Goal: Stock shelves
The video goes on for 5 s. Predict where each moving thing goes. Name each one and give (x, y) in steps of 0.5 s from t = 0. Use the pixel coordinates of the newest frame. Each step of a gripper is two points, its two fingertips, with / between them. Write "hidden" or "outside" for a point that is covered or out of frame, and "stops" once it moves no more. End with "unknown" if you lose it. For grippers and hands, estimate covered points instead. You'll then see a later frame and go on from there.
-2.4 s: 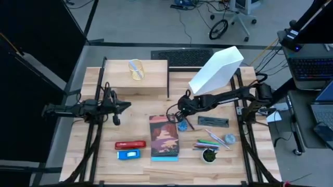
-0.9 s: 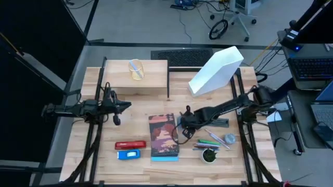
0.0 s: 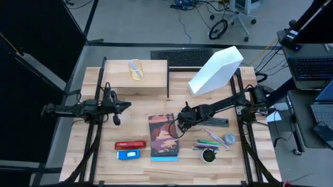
dark pen: hidden hidden (183, 127) (177, 113) (164, 81) (151, 68) (139, 60) (136, 62) (135, 68) stops
round tub of blue clips: (182, 123) (181, 125) (183, 132) (185, 135) stops
right gripper: (182, 127)/(189, 122) (184, 128)/(187, 125) (185, 129)/(187, 128) (179, 119)/(181, 117) (164, 91)/(165, 89) (151, 77)/(151, 75) (138, 68)/(139, 66) (134, 63)/(137, 60) (136, 62)/(141, 56) (150, 75)/(155, 68) (173, 98)/(177, 91)

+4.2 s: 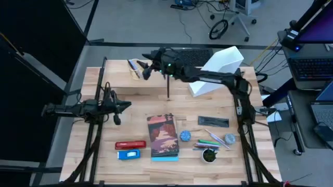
lavender pen: (215, 137) (215, 137) (215, 137) (215, 137) (215, 137) (215, 137) (214, 138) (211, 139) (209, 139) (205, 132) (198, 124)
wooden pencil: (221, 142) (221, 142) (221, 142) (221, 142) (221, 142) (221, 142) (218, 143) (208, 139) (203, 135) (197, 130) (189, 123)
right gripper: (136, 61)/(142, 55) (159, 84)/(164, 78) (182, 108)/(186, 101) (205, 131)/(208, 124) (207, 135)/(210, 128) (209, 138)/(213, 132) (210, 140)/(213, 136) (208, 138)/(210, 136) (205, 134)/(208, 133) (200, 126)/(201, 124) (192, 115)/(193, 114)

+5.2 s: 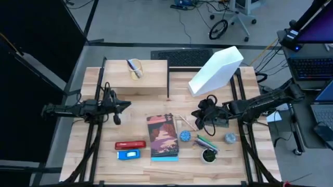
lavender pen: (197, 123) (185, 107) (174, 88) (152, 68) (142, 58) (140, 56) (138, 61) (136, 66) (135, 68) stops
right gripper: (191, 114)/(191, 113) (182, 95)/(183, 94) (172, 78)/(172, 76) (150, 58)/(151, 57) (139, 49)/(141, 47) (139, 45)/(141, 43) (140, 47)/(144, 44) (141, 50)/(146, 46) (154, 67)/(160, 62) (173, 92)/(177, 85) (176, 103)/(181, 97)

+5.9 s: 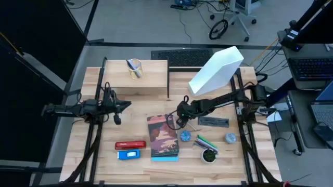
wooden pencil: (188, 123) (187, 123) (177, 108) (166, 93) (156, 80) (148, 75) (141, 71) (135, 67) stops
right gripper: (182, 123)/(188, 118) (184, 121)/(186, 119) (173, 103)/(174, 102) (162, 86)/(163, 85) (152, 72)/(153, 70) (145, 68)/(146, 66) (138, 64)/(140, 61) (135, 61)/(137, 58) (148, 66)/(152, 63) (167, 84)/(172, 80) (185, 116)/(191, 112)

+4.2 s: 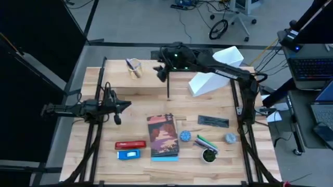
green pen: (207, 141) (207, 141) (207, 141) (207, 141) (207, 141) (207, 141) (207, 141) (209, 139) (211, 137) stops
right gripper: (153, 68)/(158, 64) (176, 96)/(181, 92) (191, 128)/(197, 124) (196, 137)/(202, 133) (199, 140)/(204, 135) (200, 140)/(204, 136) (200, 139)/(203, 136) (201, 137)/(203, 135) (200, 134)/(204, 130) (204, 134)/(208, 129) (212, 139)/(213, 132)

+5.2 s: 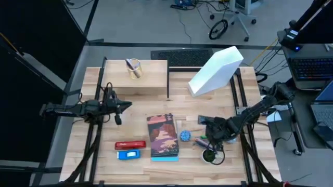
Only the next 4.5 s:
green pen: (212, 137) (211, 137) (209, 137) (206, 135) (183, 107) (157, 79) (140, 63) (135, 61) (134, 63) (134, 65)
right gripper: (213, 140)/(214, 133) (214, 139)/(214, 136) (213, 139)/(213, 137) (209, 137)/(210, 135) (184, 109)/(185, 107) (157, 82)/(158, 80) (138, 65)/(140, 63) (134, 62)/(135, 60) (136, 65)/(140, 59) (146, 72)/(150, 64)

